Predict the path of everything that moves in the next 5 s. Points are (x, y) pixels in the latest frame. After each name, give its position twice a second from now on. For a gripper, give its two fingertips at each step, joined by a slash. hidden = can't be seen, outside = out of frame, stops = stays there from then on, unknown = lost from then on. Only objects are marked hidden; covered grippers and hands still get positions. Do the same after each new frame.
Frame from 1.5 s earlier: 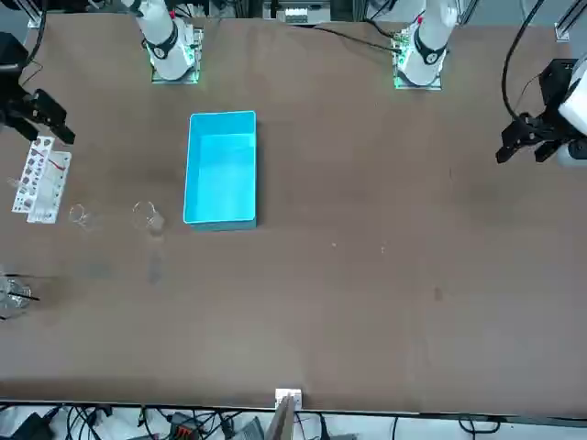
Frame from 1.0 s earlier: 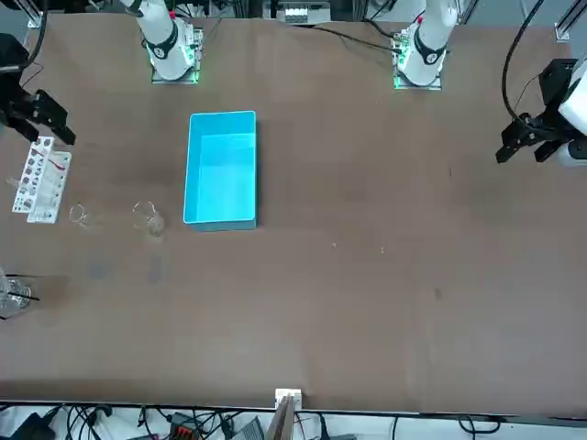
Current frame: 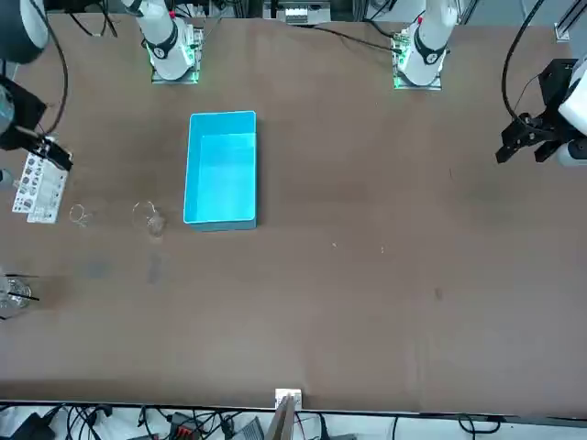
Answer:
left gripper: (70, 168)/(42, 153) (63, 181)/(42, 161) (56, 194)/(41, 170) (48, 202)/(39, 174) (38, 194)/(36, 164) (31, 187)/(35, 155) (34, 189)/(41, 158) (32, 186)/(38, 157) (29, 182)/(36, 155) stops

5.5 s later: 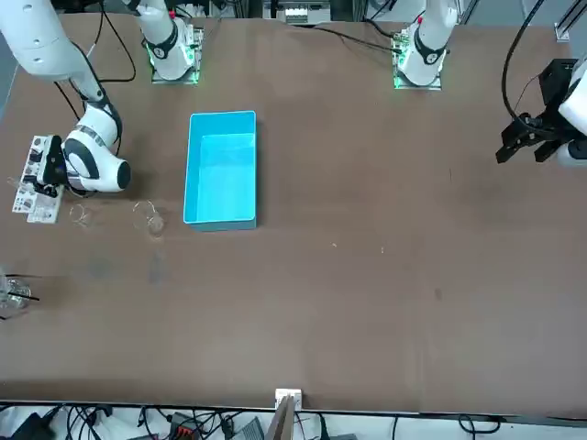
left gripper: (25, 179)/(30, 157) (24, 176)/(29, 158) (23, 172)/(27, 162) (21, 170)/(24, 163) (18, 169)/(21, 162) (15, 167)/(18, 160) (5, 164)/(7, 156) (0, 159)/(0, 151) (0, 163)/(0, 156) (0, 178)/(0, 171) (2, 192)/(3, 185)

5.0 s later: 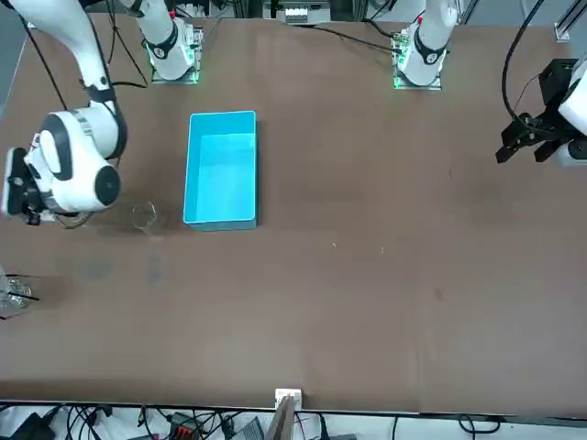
clear glass rod: hidden hidden (105, 204) (120, 205) (128, 209) (133, 212) (136, 214) (138, 215) hidden hidden hidden
left gripper: (2, 192)/(3, 185) (50, 202)/(50, 194) (86, 205)/(87, 198) (104, 206)/(105, 199) (112, 210)/(113, 203) (116, 213)/(118, 205) (118, 214)/(121, 207) (123, 217)/(127, 208) (124, 221)/(132, 202) (116, 218)/(126, 192) (108, 215)/(120, 181)

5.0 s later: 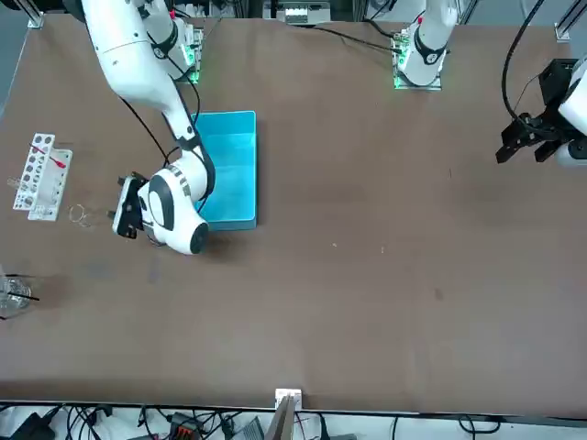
left gripper: (108, 215)/(120, 181) (89, 198)/(98, 164) (69, 181)/(76, 147) (50, 163)/(53, 130) (35, 159)/(39, 126) (26, 158)/(30, 126) (21, 157)/(26, 127) (23, 159)/(26, 133) (25, 159)/(28, 135) stops

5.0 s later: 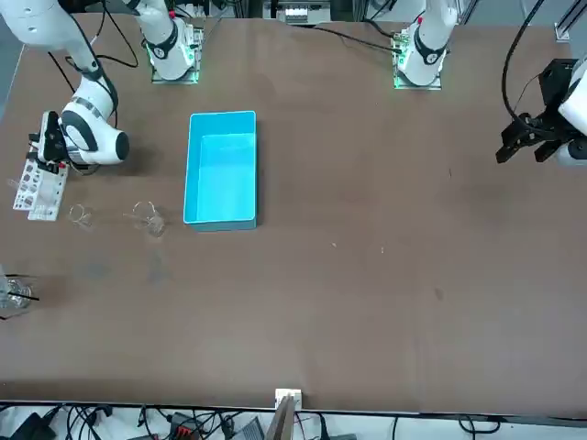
left gripper: (27, 155)/(29, 137) (26, 153)/(29, 140) (26, 151)/(28, 143) (23, 150)/(26, 142) (21, 149)/(23, 142) (14, 148)/(16, 141) (3, 147)/(5, 139) (0, 146)/(0, 138) (0, 154)/(0, 147) (0, 176)/(0, 169) (3, 196)/(4, 189)

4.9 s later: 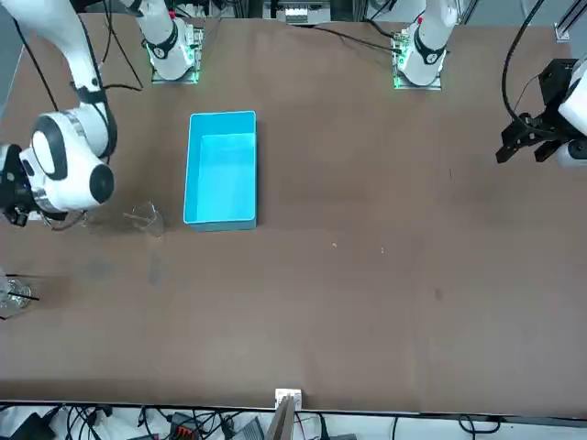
left gripper: (0, 194)/(0, 187) (12, 203)/(14, 196) (22, 208)/(25, 201) (28, 209)/(30, 202) (33, 209)/(35, 202) (34, 209)/(37, 201) (35, 212)/(39, 200) (34, 215)/(40, 197) (34, 219)/(41, 193) (33, 222)/(37, 193) (30, 225)/(28, 196)

